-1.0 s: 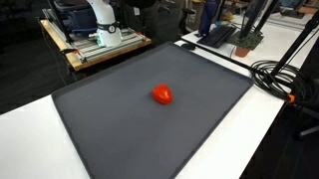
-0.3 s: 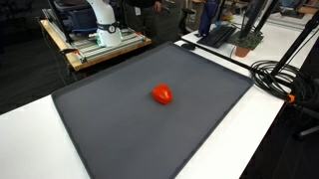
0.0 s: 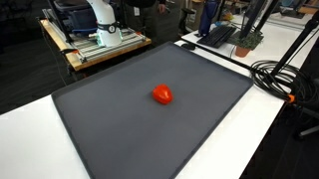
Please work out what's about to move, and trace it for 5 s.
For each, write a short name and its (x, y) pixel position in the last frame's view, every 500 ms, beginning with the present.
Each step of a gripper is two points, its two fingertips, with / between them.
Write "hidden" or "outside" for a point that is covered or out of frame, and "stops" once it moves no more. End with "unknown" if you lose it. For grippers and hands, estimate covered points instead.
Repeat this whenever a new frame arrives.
gripper: outside (138, 6)/(156, 5) (135, 23)/(151, 20) (138, 32)/(155, 27) (138, 56)/(154, 50) (139, 69)/(154, 62) (139, 73)/(154, 66) (144, 78)/(157, 71) (145, 87)/(156, 80) (150, 90)/(158, 84) (153, 92)/(158, 89)

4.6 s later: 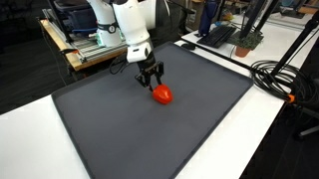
red bell pepper: (162, 94) (163, 94) (164, 94) (165, 93) (165, 90) (165, 87) (165, 86) (165, 86) (164, 87) (163, 89) (160, 91)
gripper: (150, 91)/(159, 85) (154, 92)/(157, 89) (154, 91)/(156, 90) (156, 90)/(157, 88) (156, 87)/(157, 86) (155, 84)/(157, 83) (156, 84)/(157, 82) (156, 84)/(157, 82) (155, 84)/(157, 82) (154, 86)/(156, 85) (150, 89)/(156, 85)

